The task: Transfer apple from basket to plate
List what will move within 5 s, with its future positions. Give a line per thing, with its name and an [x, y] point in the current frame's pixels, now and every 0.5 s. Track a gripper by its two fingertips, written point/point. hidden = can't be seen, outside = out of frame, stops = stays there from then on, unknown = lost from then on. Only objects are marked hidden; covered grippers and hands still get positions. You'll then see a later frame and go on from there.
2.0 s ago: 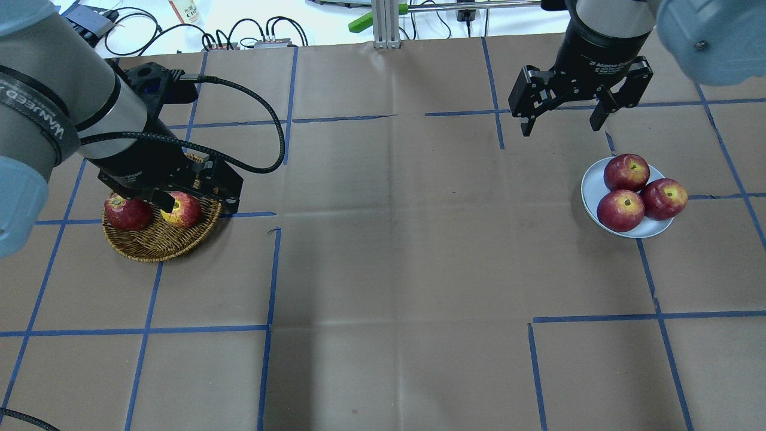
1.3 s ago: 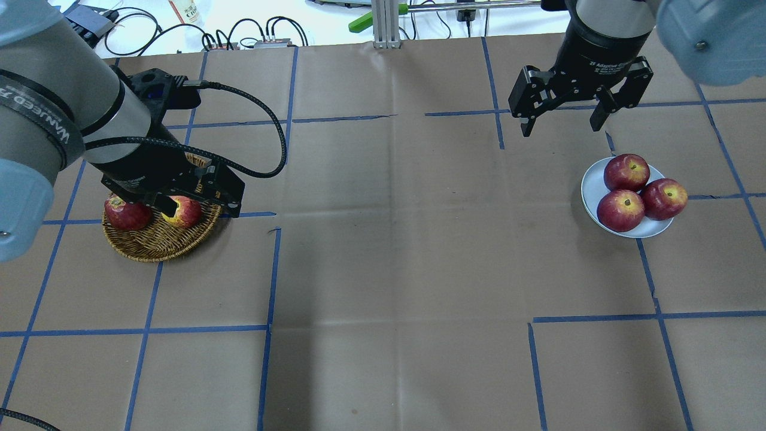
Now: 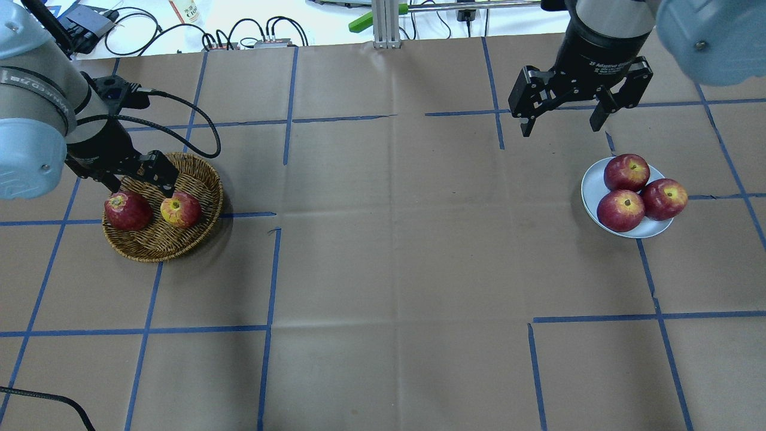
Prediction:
red-yellow apple: [181, 210] [181, 210] [181, 210] [181, 210] [181, 210] [180, 208] [187, 186] [268, 175] [355, 187] [382, 193] [387, 198]
robot's left gripper: [117, 187]/[167, 192] [130, 189]/[170, 194] [146, 185]/[184, 190] [153, 188]/[191, 193] [162, 206]/[199, 211] [169, 208]/[195, 210] [177, 187]/[203, 187] [256, 174]/[284, 173] [346, 185]/[374, 183] [369, 194]/[396, 193] [372, 198]/[399, 197]

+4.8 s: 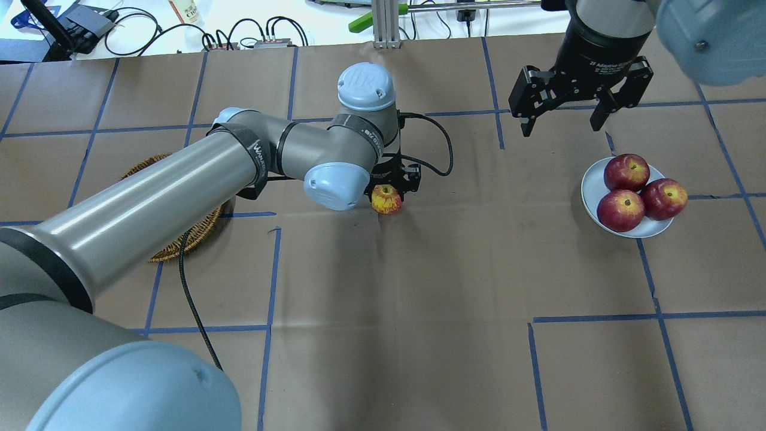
red-yellow apple: [387, 198] [389, 198] [391, 199] [391, 199] [391, 199] [391, 199] [391, 199] [391, 199] [391, 199] [391, 199] [412, 189]
robot's left gripper: [371, 197]/[398, 196] [373, 200]/[400, 199] [368, 195]/[408, 194] [340, 164]/[386, 162] [225, 161]/[281, 161] [171, 174]/[233, 174] [166, 184]/[229, 184] [167, 188]/[230, 187] [168, 184]/[230, 183] stops
robot's right gripper: [527, 131]/[591, 126] [527, 131]/[591, 126] [527, 131]/[591, 126] [528, 131]/[591, 126] [527, 128]/[590, 124] [499, 124]/[558, 122] [418, 144]/[470, 144] [376, 182]/[420, 180] [373, 195]/[415, 194] [372, 196]/[413, 195] [374, 199]/[411, 199]

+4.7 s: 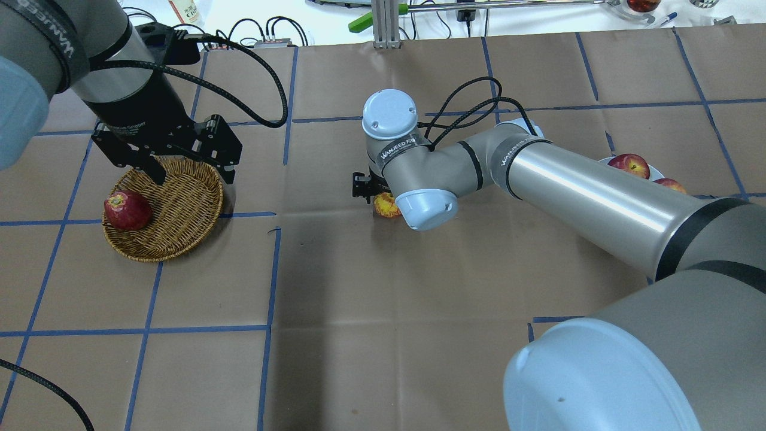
red-yellow apple: [391, 199] [423, 183] [455, 168] [487, 153] [572, 157] [663, 163] [666, 174] [658, 180] stops
robot's left gripper: [166, 180]/[229, 179] [170, 181]/[232, 181] [181, 199]/[241, 199] [182, 207]/[242, 207] [182, 192]/[242, 192] stops
robot's right gripper: [373, 197]/[413, 197] [377, 199]/[407, 199] [383, 182]/[412, 182] [456, 155]/[489, 153] [579, 157]/[611, 151] [647, 166]/[677, 159] [644, 176]/[673, 170] [636, 183]/[664, 177] [634, 182]/[668, 174] [637, 164]/[683, 152] [625, 129]/[678, 117]

